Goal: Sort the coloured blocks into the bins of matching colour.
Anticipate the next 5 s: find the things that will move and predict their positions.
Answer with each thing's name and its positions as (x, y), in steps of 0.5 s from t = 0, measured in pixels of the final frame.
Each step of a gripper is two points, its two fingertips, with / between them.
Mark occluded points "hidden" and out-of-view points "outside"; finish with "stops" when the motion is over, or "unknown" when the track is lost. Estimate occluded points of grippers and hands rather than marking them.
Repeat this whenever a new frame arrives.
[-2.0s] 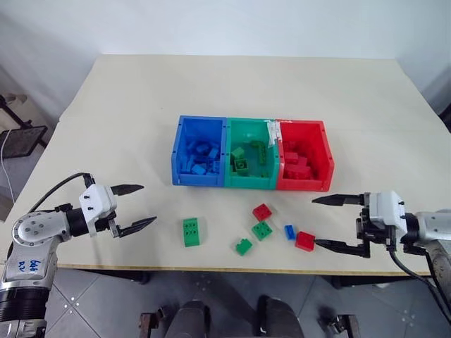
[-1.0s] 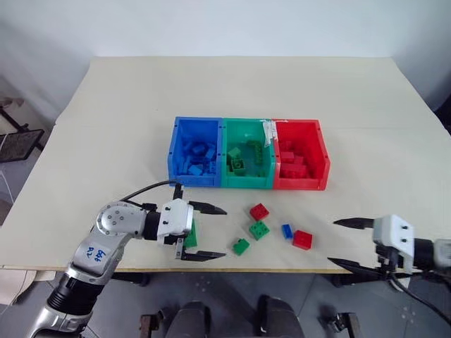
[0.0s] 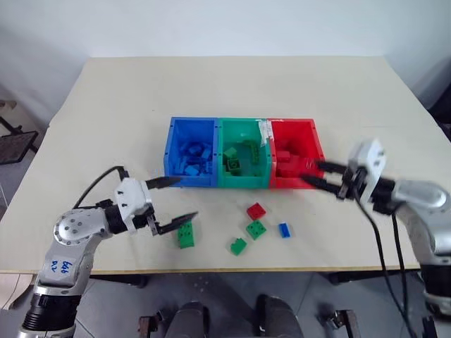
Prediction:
red block: (307, 167) (292, 169) (294, 170) (293, 170) (296, 170) (288, 169) hidden hidden (288, 168) (292, 170) (288, 167)
small blue block: (284, 230) (285, 231) (286, 230) (285, 231) (288, 231) (261, 187) (195, 142) (186, 151) (187, 151) (192, 150) (188, 150)
left gripper: (182, 179)/(198, 213) (161, 181)/(179, 211) (196, 187)/(204, 223) (205, 198)/(209, 235) (200, 202)/(204, 240) (178, 189)/(194, 220) (140, 189)/(163, 215) (156, 183)/(178, 211) (209, 196)/(213, 233) (197, 197)/(203, 233) (190, 198)/(199, 233)
right gripper: (315, 163)/(300, 176) (307, 129)/(285, 151) (350, 197)/(337, 228) (329, 218)/(322, 247) (283, 223)/(281, 246) (261, 180)/(254, 196) (198, 135)/(186, 151) (227, 147)/(218, 181) (315, 206)/(306, 238) (278, 193)/(278, 227) (249, 196)/(256, 224)

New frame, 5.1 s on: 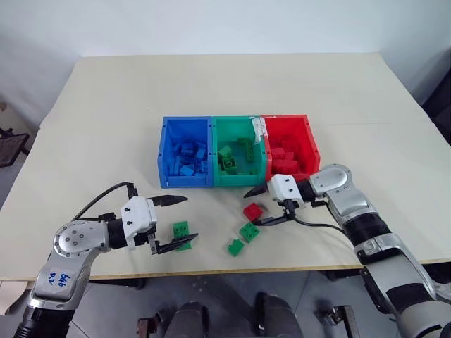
red square block: (253, 211) (260, 202) (297, 123) (286, 144) (290, 144) (288, 144) (287, 144) hidden hidden (287, 144) (287, 144)
green square block: (249, 232) (247, 232) (247, 232) (249, 232) (252, 232) (250, 232) (245, 215) (239, 153) (239, 163) (243, 166) (244, 165)
left gripper: (188, 199)/(199, 233) (187, 196)/(199, 231) (191, 175)/(208, 206) (187, 178)/(202, 210) (200, 200)/(206, 236) (195, 206)/(200, 243) (182, 201)/(193, 236) (170, 188)/(189, 218) (172, 190)/(189, 221) (197, 204)/(204, 241) (211, 215)/(212, 255)
right gripper: (243, 197)/(252, 224) (249, 196)/(252, 212) (297, 115)/(284, 130) (299, 135)/(285, 164) (295, 186)/(293, 220) (262, 209)/(269, 241) (245, 208)/(247, 223) (246, 140)/(237, 157) (254, 146)/(246, 171) (292, 189)/(287, 224) (311, 218)/(308, 248)

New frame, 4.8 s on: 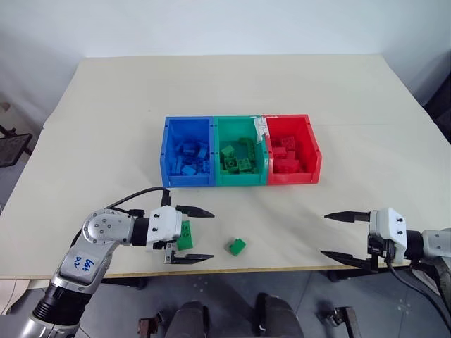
small green block: (237, 246) (234, 246) (230, 246) (228, 246) (229, 246) (230, 246) (241, 212) (244, 169) (243, 153) stops
left gripper: (215, 216)/(214, 256) (205, 214)/(208, 252) (195, 212)/(203, 248) (186, 208)/(197, 242) (211, 219)/(215, 254) (235, 230)/(233, 265) (248, 202)/(251, 221) (246, 151)/(260, 175) (176, 162)/(193, 190) (133, 200)/(146, 230) (178, 211)/(182, 246)
right gripper: (323, 217)/(320, 251) (291, 220)/(289, 243) (259, 223)/(258, 235) (235, 218)/(235, 220) (272, 218)/(270, 238) (310, 218)/(306, 257) (317, 207)/(305, 242) (337, 182)/(314, 211) (317, 176)/(299, 208) (290, 187)/(283, 225) (290, 206)/(288, 244)

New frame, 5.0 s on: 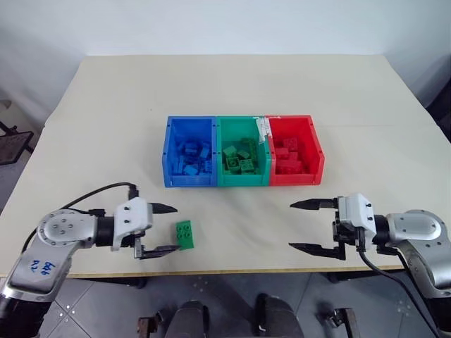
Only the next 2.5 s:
long green block: (185, 234) (188, 232) (200, 228) (245, 158) (251, 150) (247, 149)
left gripper: (178, 211)/(182, 246) (187, 213)/(192, 245) (201, 213)/(206, 242) (242, 143)/(259, 169) (245, 132)/(261, 159) (166, 180)/(176, 209)
right gripper: (290, 206)/(288, 244) (292, 209)/(288, 247) (295, 204)/(288, 241) (343, 180)/(316, 204) (365, 181)/(333, 201) (332, 179)/(313, 210)

